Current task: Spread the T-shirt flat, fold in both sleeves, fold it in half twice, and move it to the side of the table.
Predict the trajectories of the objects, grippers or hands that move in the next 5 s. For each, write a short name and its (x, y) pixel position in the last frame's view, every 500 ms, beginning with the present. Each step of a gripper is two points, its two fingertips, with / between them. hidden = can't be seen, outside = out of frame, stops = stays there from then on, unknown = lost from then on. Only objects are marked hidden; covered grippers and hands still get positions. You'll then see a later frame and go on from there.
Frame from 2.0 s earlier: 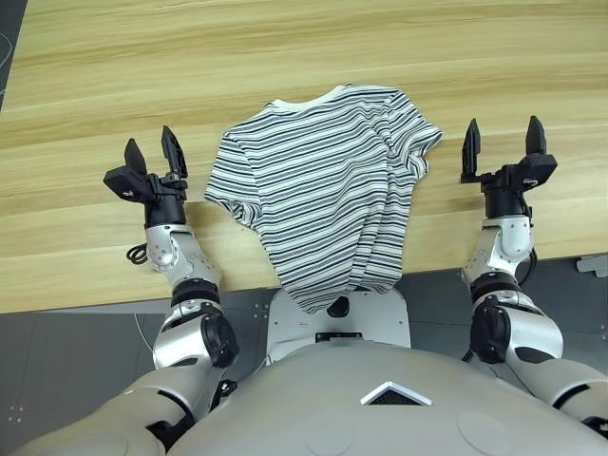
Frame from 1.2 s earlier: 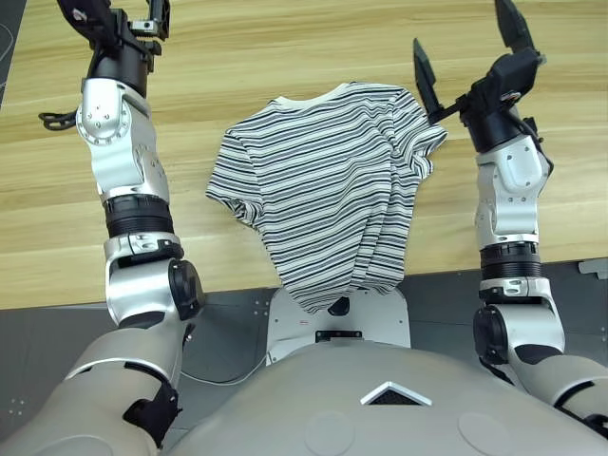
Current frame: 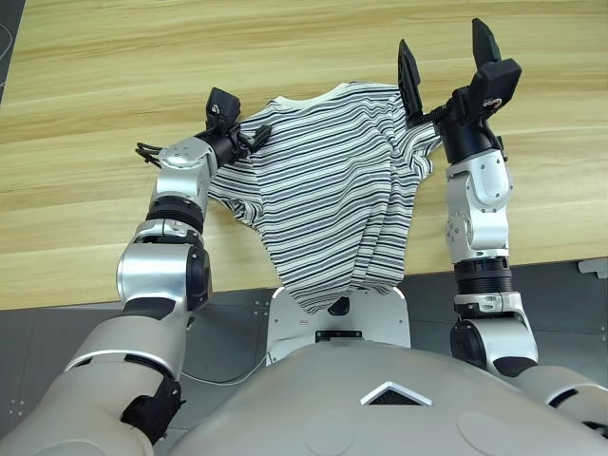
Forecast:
black-and-white striped T-shirt: (325, 185) (325, 185) (325, 184) (336, 193) (342, 205) (341, 206) (339, 211) (348, 215) stops
left gripper: (233, 117)/(271, 126) (238, 116)/(267, 126) (251, 108)/(261, 111) (294, 139)/(298, 143) (293, 203)/(296, 208) (297, 208)/(300, 211) (302, 210)/(305, 214) (303, 213)/(306, 217) (300, 205)/(302, 209) (297, 200)/(300, 204) (297, 200)/(300, 204)
right gripper: (403, 39)/(475, 18) (403, 37)/(476, 18) (398, 42)/(469, 24) (408, 50)/(476, 23) (404, 106)/(445, 49) (363, 118)/(373, 47) (350, 152)/(336, 91) (396, 164)/(371, 116) (385, 164)/(364, 110) (374, 157)/(358, 108) (362, 147)/(356, 123)

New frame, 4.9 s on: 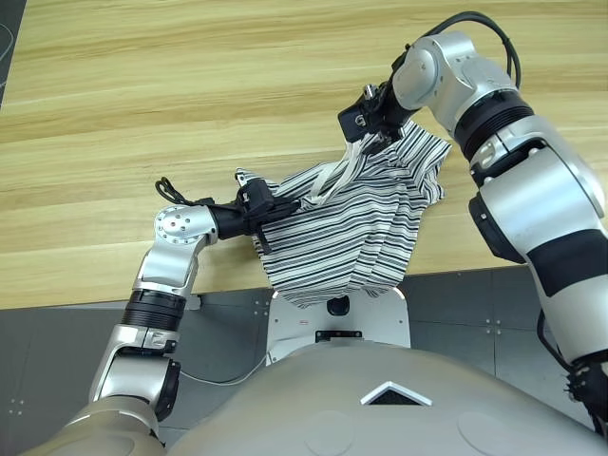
black-and-white striped T-shirt: (347, 214) (346, 211) (327, 189) hidden hidden (302, 137) (303, 139) (304, 145) (304, 150) (304, 158) (309, 160)
left gripper: (297, 200)/(300, 204) (295, 199)/(298, 202) (255, 110)/(260, 113) outside outside (295, 229)/(297, 234) (286, 218)/(287, 224) (263, 181)/(266, 197) (244, 156)/(249, 178) (226, 181)/(229, 199) (231, 177)/(236, 196)
right gripper: (364, 152)/(356, 124) (356, 126)/(353, 120) (375, 122)/(373, 114) outside outside (349, 188)/(348, 181) (374, 213)/(371, 205) (381, 194)/(381, 178) (381, 172)/(384, 150) (404, 177)/(404, 158) (432, 143)/(441, 121)

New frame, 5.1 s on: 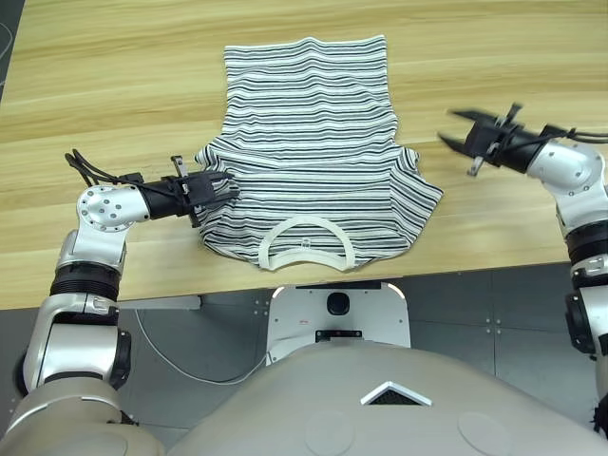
left gripper: (234, 175)/(239, 194) (212, 183)/(223, 192) (191, 191)/(207, 190) (175, 197)/(194, 189) (182, 195)/(192, 190) (189, 181)/(195, 179) (217, 179)/(223, 180) (248, 189)/(259, 196) (235, 164)/(259, 179) (229, 136)/(256, 150) (231, 129)/(259, 144)
right gripper: (438, 135)/(448, 111) (430, 127)/(444, 105) (422, 119)/(439, 99) (416, 113)/(435, 94) (414, 113)/(434, 94) (421, 104)/(443, 86) (428, 95)/(451, 78) (426, 95)/(449, 78) (425, 115)/(446, 101) (423, 194)/(441, 189) (413, 199)/(437, 196)

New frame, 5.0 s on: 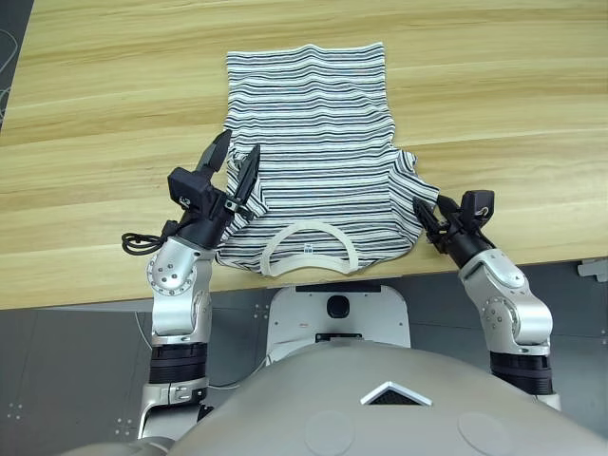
left gripper: (231, 129)/(259, 144) (231, 129)/(259, 143) (233, 126)/(261, 140) (240, 123)/(269, 137) (233, 131)/(256, 152) (204, 156)/(211, 191) (209, 216)/(205, 245) (242, 225)/(237, 252) (245, 228)/(241, 249) (241, 238)/(239, 247) (246, 251)/(244, 257)
right gripper: (413, 199)/(437, 196) (419, 192)/(430, 193) (412, 169)/(421, 168) (384, 194)/(390, 186) (385, 212)/(389, 195) (428, 220)/(431, 192) (431, 238)/(428, 214) (408, 241)/(401, 220) (391, 241)/(384, 226) (387, 239)/(382, 235) (390, 233)/(386, 228)

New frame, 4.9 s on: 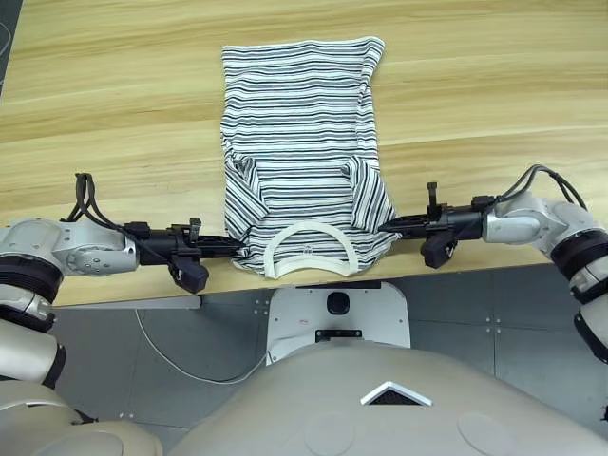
black-and-white striped T-shirt: (304, 159) (310, 188) (305, 160) (303, 146) (302, 134) (295, 121) (293, 121) (294, 122) (294, 122) (295, 125) (373, 149)
left gripper: (245, 244)/(243, 250) (251, 277)/(248, 284) (260, 190)/(260, 195) (244, 142)/(246, 145) (221, 103)/(225, 106) (192, 87)/(197, 90) (197, 85)/(205, 87) (120, 72)/(151, 39) (90, 3)/(131, 0) (103, 0)/(154, 0) (95, 0)/(148, 0)
right gripper: (383, 232)/(378, 228) (419, 240)/(415, 230) (396, 175)/(396, 167) (386, 133)/(388, 125) (379, 97)/(383, 90) (381, 73)/(386, 67) (375, 72)/(383, 69) (396, 41)/(441, 54) (314, 98)/(346, 66) (292, 166)/(287, 108) (400, 169)/(379, 124)

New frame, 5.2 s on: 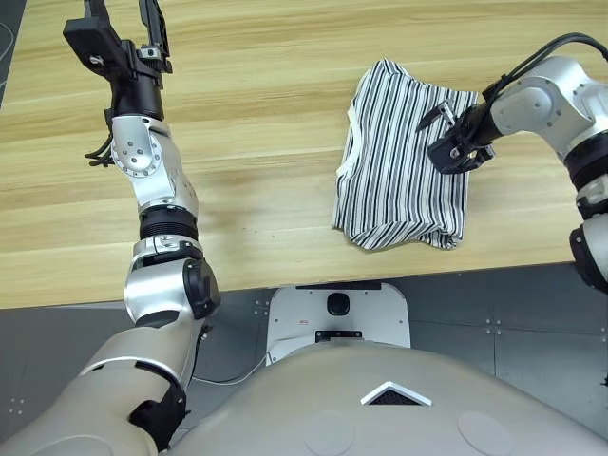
black-and-white striped T-shirt: (404, 159) (404, 159) (404, 159) (404, 159) (403, 160) (402, 158) (400, 152) (396, 173) (396, 171) (398, 162) (398, 159)
left gripper: (92, 0)/(145, 0) (300, 34)/(314, 86) (329, 172)/(312, 205) (354, 190)/(338, 218) (362, 194)/(350, 216) (358, 197)/(351, 208) (355, 203)/(351, 208) (340, 207)/(336, 215) (349, 167)/(347, 175) (359, 122)/(360, 127) (368, 115)/(369, 121)
right gripper: (443, 170)/(416, 130) (420, 120)/(418, 51) (473, 204)/(469, 162) (455, 222)/(451, 189) (436, 230)/(430, 205) (421, 227)/(413, 213) (413, 213)/(403, 199) (420, 226)/(416, 215) (422, 207)/(421, 199) (429, 177)/(433, 172) (441, 160)/(449, 155)

